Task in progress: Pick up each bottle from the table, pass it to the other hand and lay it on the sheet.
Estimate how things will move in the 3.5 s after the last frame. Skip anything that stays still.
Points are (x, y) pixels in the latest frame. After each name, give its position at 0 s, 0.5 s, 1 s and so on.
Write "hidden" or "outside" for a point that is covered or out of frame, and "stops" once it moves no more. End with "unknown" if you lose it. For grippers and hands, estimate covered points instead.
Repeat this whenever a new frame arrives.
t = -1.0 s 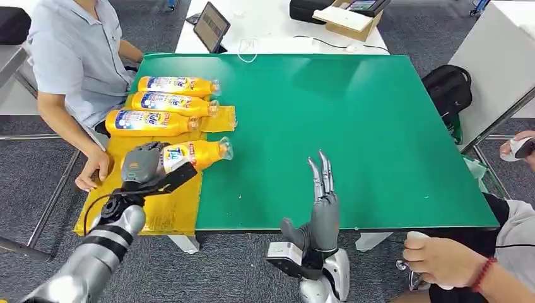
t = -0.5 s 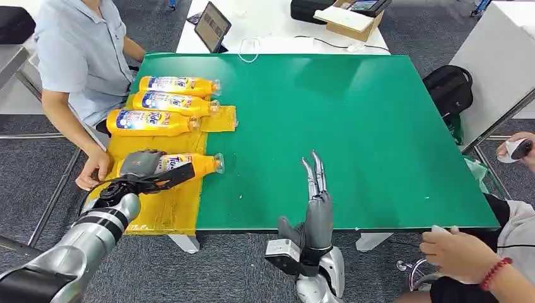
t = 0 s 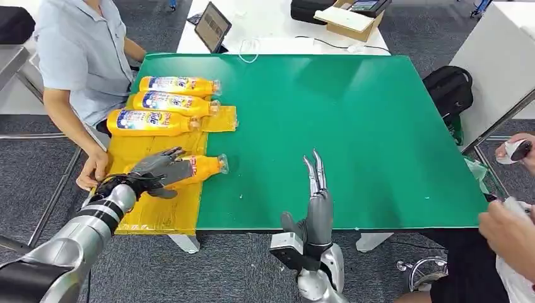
left robot hand: (176, 194) (196, 175) (195, 151) (165, 203) (168, 214) (198, 190) (206, 182) (214, 175)

